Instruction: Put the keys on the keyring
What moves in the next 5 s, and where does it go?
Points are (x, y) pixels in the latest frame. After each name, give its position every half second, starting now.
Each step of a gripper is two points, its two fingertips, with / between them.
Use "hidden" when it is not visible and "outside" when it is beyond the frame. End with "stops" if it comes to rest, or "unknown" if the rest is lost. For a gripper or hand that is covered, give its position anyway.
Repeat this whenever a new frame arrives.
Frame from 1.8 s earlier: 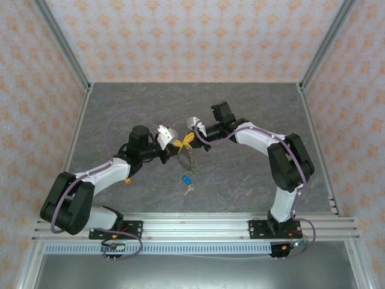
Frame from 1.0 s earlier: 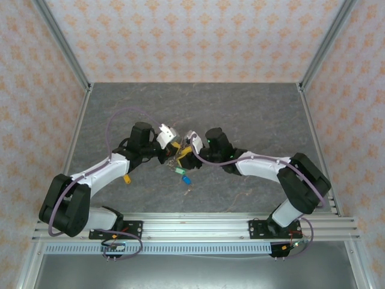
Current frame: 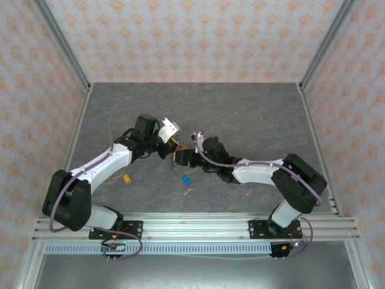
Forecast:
large metal keyring: (177, 154) (179, 154) (180, 156) (182, 160) (181, 164) stops
key with green tag: (177, 169) (182, 172) (183, 173) (184, 176) (179, 180) (174, 182) (181, 183) stops
robot's left gripper: (178, 145)/(178, 145) (178, 145)/(178, 145) (178, 146)/(178, 146) (178, 149)/(178, 149) (181, 154)/(181, 154) stops
robot's right gripper: (174, 155)/(182, 154) (183, 155)/(183, 155) (180, 158)/(183, 155) (192, 147)/(196, 142) (186, 148)/(187, 143) (186, 156)/(186, 150) (183, 153)/(183, 151) stops

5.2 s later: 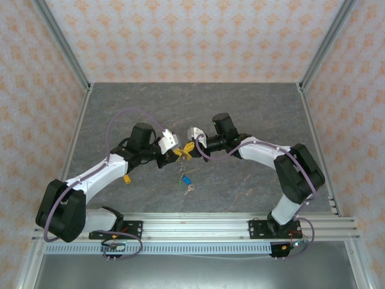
large metal keyring: (182, 164) (182, 163) (180, 158) (177, 152) (176, 151) (174, 153) stops
key with green tag: (180, 182) (183, 180) (184, 176) (190, 165) (187, 159) (180, 167) (178, 171) (183, 169) (186, 166) (186, 167) (185, 169)
robot's left gripper: (181, 152)/(181, 154) (182, 153)/(182, 153) (175, 146)/(175, 146) (170, 142)/(170, 142) stops
robot's right gripper: (184, 152)/(184, 152) (184, 151)/(184, 151) (191, 147)/(193, 144) (194, 176)/(197, 175) (193, 184)/(197, 184) (191, 184)/(194, 184) (190, 182)/(191, 182) stops

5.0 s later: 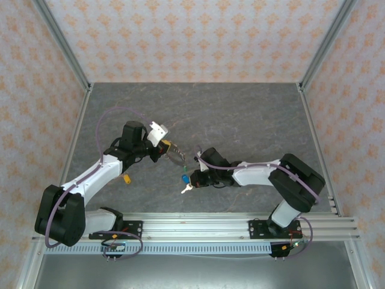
large metal keyring: (176, 155) (185, 163) (191, 172) (190, 173) (187, 172) (186, 171) (185, 171) (185, 171) (186, 171) (188, 172) (192, 174)
key with green tag: (185, 169) (189, 176) (196, 186) (194, 186) (186, 185) (182, 184) (181, 184) (182, 184) (184, 185) (186, 190) (192, 192)
key with blue tag: (186, 184) hidden hidden (195, 164) (193, 163) (192, 163) (192, 162) (194, 162) (195, 163) (199, 161) (195, 162)
robot's left gripper: (170, 144)/(170, 144) (181, 154)/(181, 154) (189, 164)/(189, 164) stops
robot's right gripper: (191, 181)/(191, 181) (212, 153)/(212, 153) (206, 157)/(206, 157) (197, 163)/(197, 163) (193, 162)/(193, 162) (193, 161)/(193, 161) (191, 159)/(191, 159) (196, 159)/(196, 159) (196, 162)/(197, 160) (199, 159)/(201, 156) (195, 160)/(196, 157)

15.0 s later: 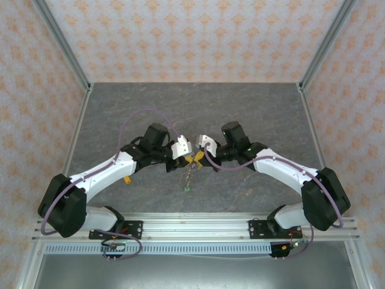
key with green tag: (187, 190) (188, 189) (198, 188) (202, 187) (199, 190) (198, 191) (202, 190) (200, 188) stops

